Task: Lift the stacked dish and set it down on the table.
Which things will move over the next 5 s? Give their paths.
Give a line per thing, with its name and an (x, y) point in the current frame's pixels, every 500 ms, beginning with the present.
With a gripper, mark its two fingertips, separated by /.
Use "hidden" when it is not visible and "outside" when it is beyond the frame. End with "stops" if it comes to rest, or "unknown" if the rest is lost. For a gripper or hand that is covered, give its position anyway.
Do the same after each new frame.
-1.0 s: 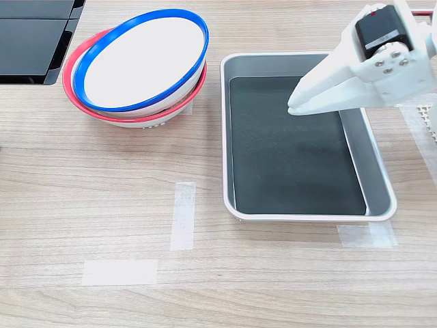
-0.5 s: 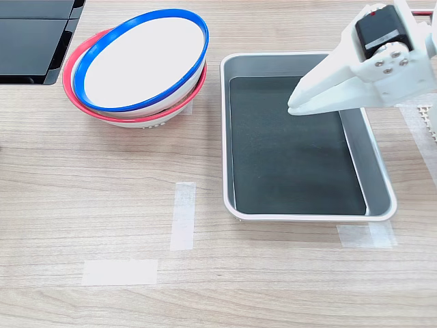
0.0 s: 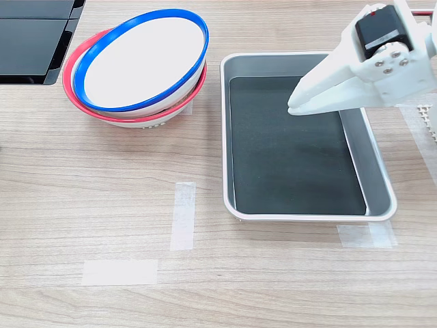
white bowl with blue rim: (141, 64) (141, 64) (141, 64) (141, 64) (121, 65) (95, 95) (98, 148) (102, 201) (104, 221) (106, 220) (108, 219)
white robot gripper: (289, 104)/(289, 111) (290, 102)/(291, 109) (208, 25)/(244, 47) (199, 43)/(216, 59) (190, 47)/(197, 64) (178, 67)/(186, 86) (179, 112)/(188, 127) (179, 158)/(190, 168) (199, 161)/(208, 169) (232, 136)/(237, 144) (265, 110)/(266, 119)

